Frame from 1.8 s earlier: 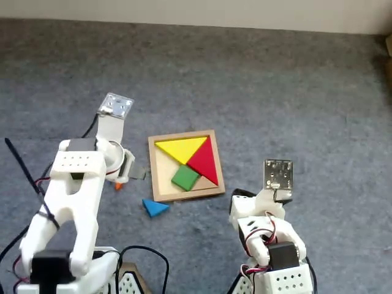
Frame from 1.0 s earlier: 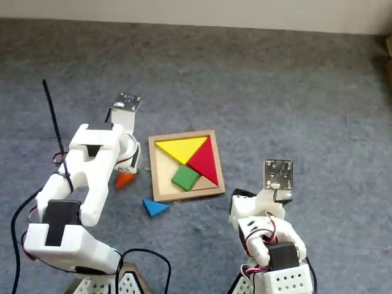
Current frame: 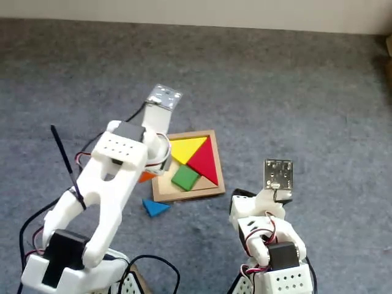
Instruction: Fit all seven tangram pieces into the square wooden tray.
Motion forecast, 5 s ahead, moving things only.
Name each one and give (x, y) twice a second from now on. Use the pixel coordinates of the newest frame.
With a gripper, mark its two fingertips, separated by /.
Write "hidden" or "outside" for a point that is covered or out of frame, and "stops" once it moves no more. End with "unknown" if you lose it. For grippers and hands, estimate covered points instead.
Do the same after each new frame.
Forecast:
orange parallelogram: (149, 170) (161, 170) (167, 180) (170, 184) (167, 179) (162, 172) (162, 170) (160, 168) stops
left gripper: (143, 167)/(162, 173) (156, 165)/(174, 174) (163, 178)/(187, 188) (166, 184)/(192, 195) (165, 179)/(189, 189) (161, 169)/(183, 177) (154, 161)/(174, 167) (145, 159)/(165, 162) (145, 167)/(165, 171) (141, 168)/(162, 173) (138, 169)/(159, 174)

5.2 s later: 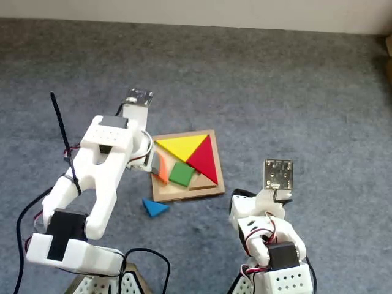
orange parallelogram: (159, 168) (161, 168) (162, 168) (165, 167) (168, 167) (171, 166) (172, 164) (171, 161) stops
green square: (182, 174) (182, 174) (182, 174) (184, 174) (188, 175) (193, 176) stops
left gripper: (136, 170)/(157, 174) (140, 168)/(161, 172) (144, 166)/(165, 170) (147, 165)/(167, 169) (148, 163)/(169, 167) (149, 162)/(170, 166) (143, 162)/(165, 168) (131, 164)/(157, 172) (127, 174)/(153, 185) (137, 192)/(157, 205) (138, 192)/(153, 208)

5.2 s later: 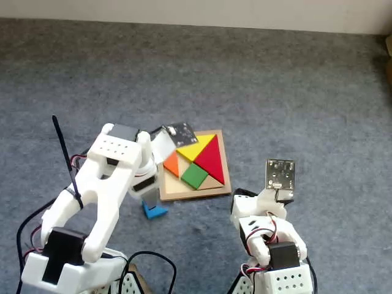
left gripper: (138, 192)/(151, 209) (139, 193)/(149, 210) (140, 194)/(147, 211) (141, 188)/(147, 203) (157, 173)/(168, 184) (176, 161)/(190, 167) (182, 153)/(196, 157) (173, 149)/(186, 153) (142, 156)/(154, 161) (116, 164)/(129, 167) (100, 168)/(116, 171)

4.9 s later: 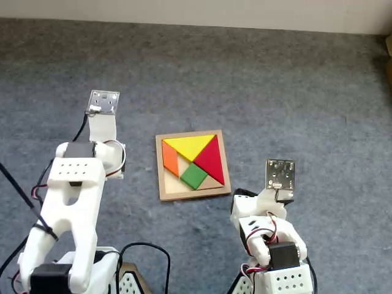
purple triangle: hidden hidden (105, 160) (103, 159) (102, 159) (99, 159) (98, 159) (116, 159) (144, 165) (173, 176) (174, 179)
left gripper: (102, 170)/(116, 171) (92, 160)/(114, 167) (83, 151)/(111, 162) (90, 150)/(114, 163) (91, 150)/(113, 163) (88, 153)/(110, 165) (88, 155)/(109, 168) (104, 154)/(127, 164) (132, 163)/(155, 162) (160, 180)/(180, 165) (145, 185)/(172, 159)

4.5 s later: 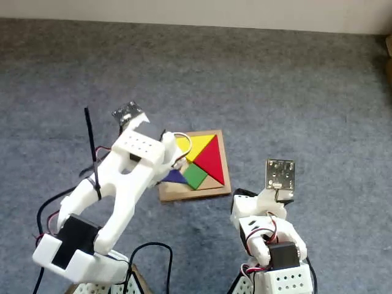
small blue triangle: hidden hidden hidden hidden hidden hidden hidden hidden (129, 219) (101, 233) (83, 242)
left gripper: (160, 180)/(180, 165) (145, 185)/(172, 159) (129, 190)/(165, 153) (118, 193)/(158, 148) (115, 191)/(153, 144) (111, 177)/(150, 124) (91, 168)/(137, 110) (90, 178)/(139, 124) (99, 190)/(146, 142) (92, 194)/(144, 153) (64, 204)/(101, 189)

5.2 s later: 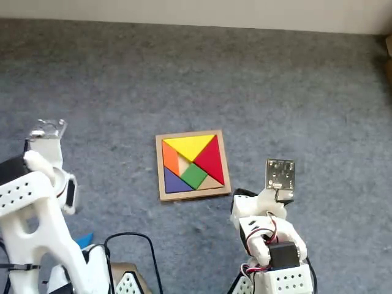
small blue triangle: (83, 242) (80, 243) (78, 244) (67, 245) (67, 245) hidden (66, 244) (69, 242) hidden (137, 159) (154, 159)
left gripper: (49, 211)/(73, 210) (58, 227)/(80, 231) (64, 240)/(83, 247) (52, 236)/(70, 240) (41, 233)/(66, 232) (46, 243)/(70, 240) (52, 252)/(71, 249) (55, 249)/(72, 246) (56, 219)/(73, 218) (104, 178)/(120, 182) (144, 158)/(159, 167)

